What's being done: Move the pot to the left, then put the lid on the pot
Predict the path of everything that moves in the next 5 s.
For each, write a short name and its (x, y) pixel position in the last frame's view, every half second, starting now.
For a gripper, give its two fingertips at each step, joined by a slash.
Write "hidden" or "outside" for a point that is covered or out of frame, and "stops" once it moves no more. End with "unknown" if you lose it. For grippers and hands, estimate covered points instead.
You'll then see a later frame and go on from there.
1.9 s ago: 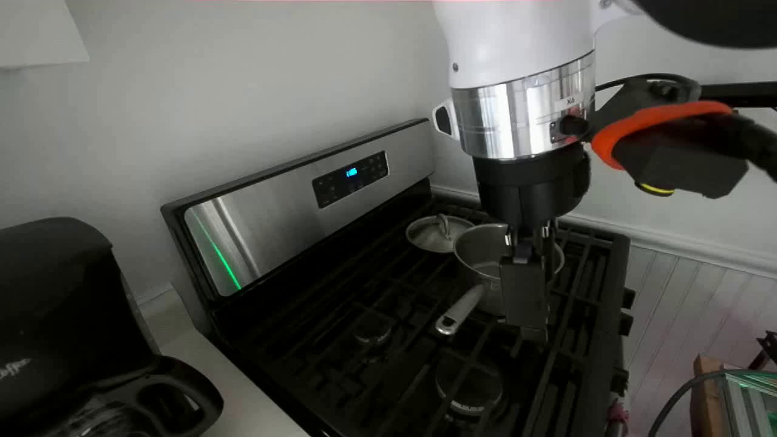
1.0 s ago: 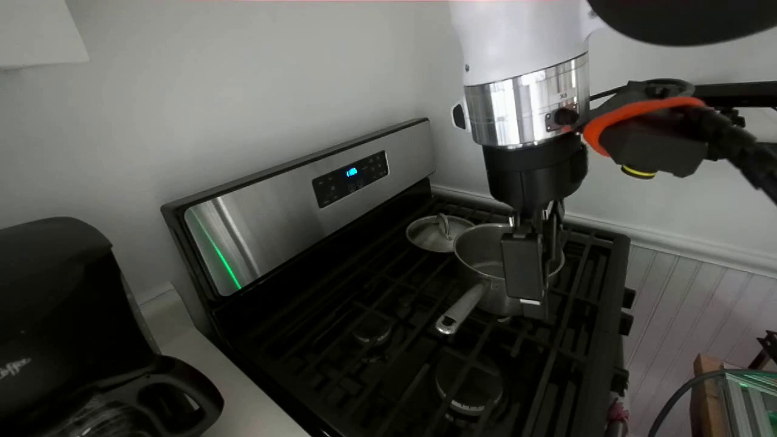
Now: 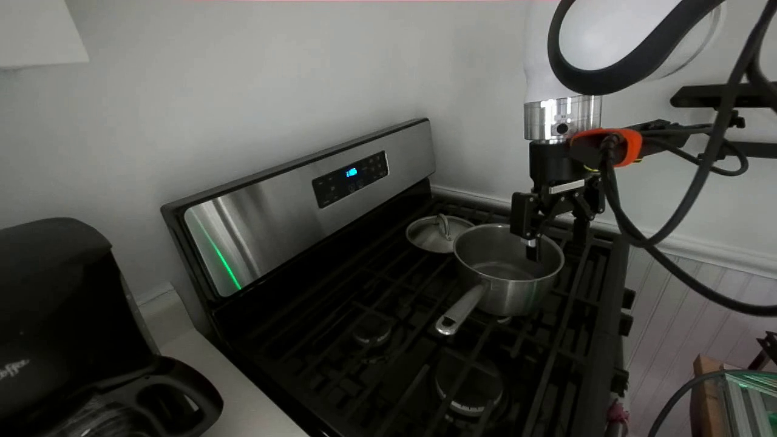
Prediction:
steel saucepan: (504, 274) (504, 274) (504, 274) (504, 274) (504, 274) (503, 274) (502, 274) (499, 275) (490, 278) (488, 284) (494, 298)
gripper: (580, 242)/(536, 259) (585, 246)/(540, 261) (585, 246)/(540, 261) (587, 250)/(540, 262) (594, 253)/(544, 259) (595, 257)/(543, 258) (575, 271)/(524, 267) (553, 282)/(527, 279) (540, 283)/(536, 282) (537, 285)/(535, 284) (542, 293)/(539, 293)

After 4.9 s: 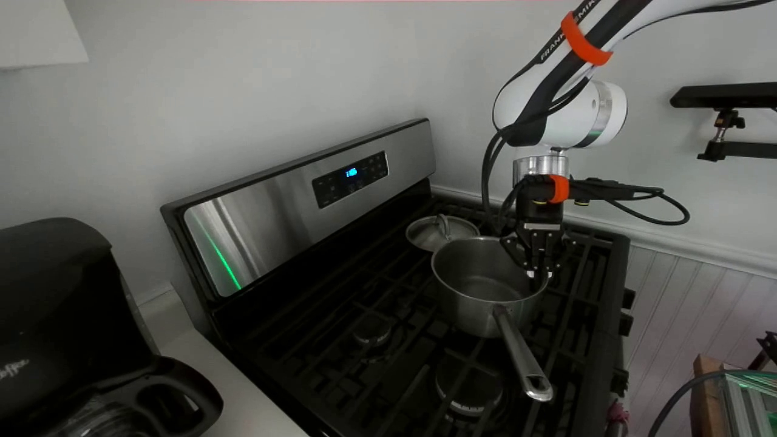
steel saucepan: (492, 295) (510, 314) (511, 324) (507, 328) (503, 334) (497, 345) (494, 355) (493, 358) stops
gripper: (541, 292)/(538, 292) (554, 303)/(551, 304) (556, 312)/(553, 313) (555, 313)/(553, 313) (550, 324)/(547, 324) (551, 337)/(548, 337) (560, 360)/(556, 360) (558, 361)/(555, 361) (564, 363)/(556, 363) (588, 366)/(545, 367) (587, 330)/(524, 329)

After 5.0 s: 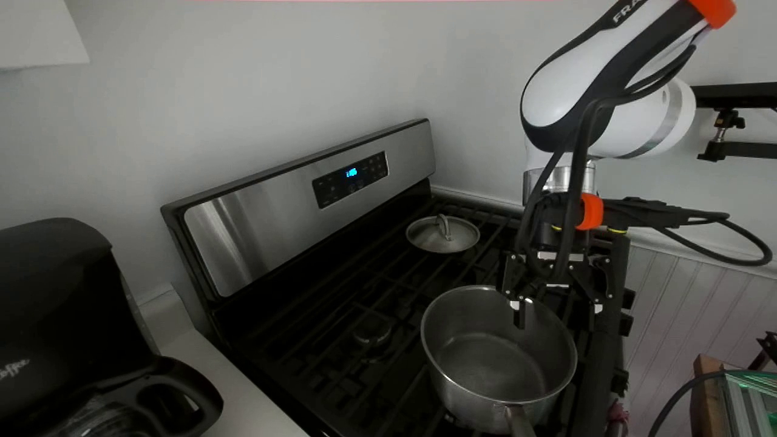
gripper: (587, 330)/(524, 329) (569, 270)/(510, 262) (570, 275)/(511, 268) (542, 213)/(493, 204) (513, 186)/(472, 187) (499, 193)/(461, 196) (499, 193)/(461, 195) (492, 197)/(455, 201) (476, 199)/(442, 206) (469, 206)/(437, 215) (466, 216)/(438, 225)

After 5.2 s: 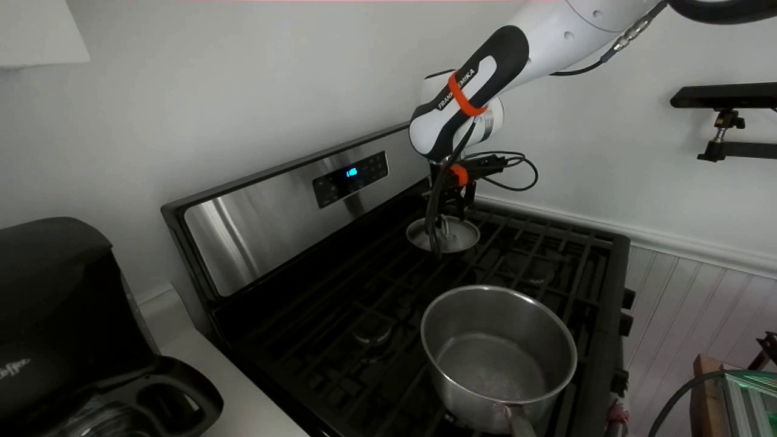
steel pot lid: (442, 233) (444, 233) (446, 233) (447, 233) (447, 232) (449, 230) (452, 227) (455, 224) (465, 230) (471, 233) (478, 238)
gripper: (461, 219)/(440, 227) (452, 224)/(447, 226) (454, 223)/(449, 225) (460, 221)/(443, 227) (455, 223)/(447, 226) (453, 225)/(450, 226) (451, 219)/(448, 220) (457, 213)/(454, 214) (474, 222)/(471, 223) (476, 223)/(473, 224) (486, 225)/(483, 227)

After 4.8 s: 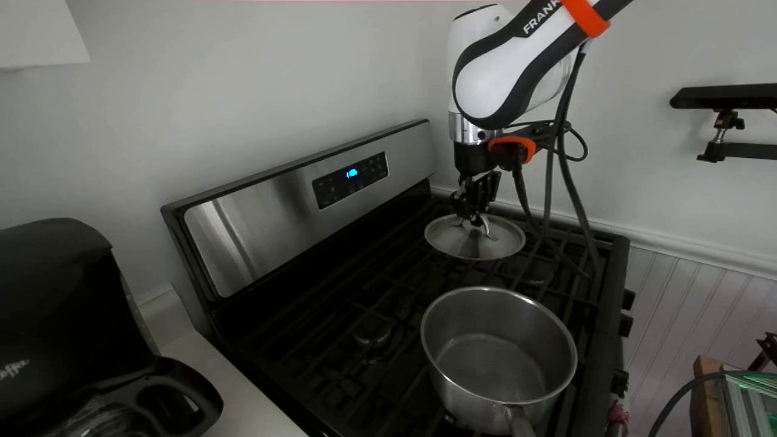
steel pot lid: (475, 235) (483, 241) (484, 242) (484, 243) (484, 243) (477, 232) (490, 236) (518, 257) (546, 279) (555, 294) (554, 303)
gripper: (479, 223)/(476, 225) (488, 227)/(486, 229) (488, 229)/(486, 231) (488, 229)/(486, 231) (488, 229)/(486, 232) (481, 220)/(479, 223) (487, 214)/(485, 217) (518, 235)/(516, 239) (546, 253)/(543, 258) (552, 264)/(550, 270) (551, 273)/(549, 279)

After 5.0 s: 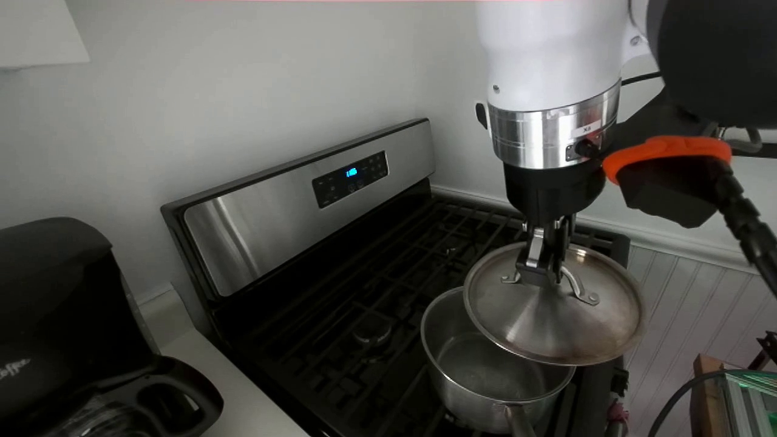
steel pot lid: (554, 303) (542, 311) (510, 318) (501, 325) (505, 337) (502, 338) (498, 338) (496, 339) (499, 341) stops
gripper: (551, 273)/(549, 279) (540, 281)/(538, 287) (508, 290)/(506, 296) (498, 298)/(496, 303) (504, 310)/(502, 316) (501, 311)/(499, 316) (497, 312)/(495, 317) (498, 313)/(496, 318) (501, 316)/(499, 321) (502, 314)/(499, 324) (504, 288)/(494, 324)

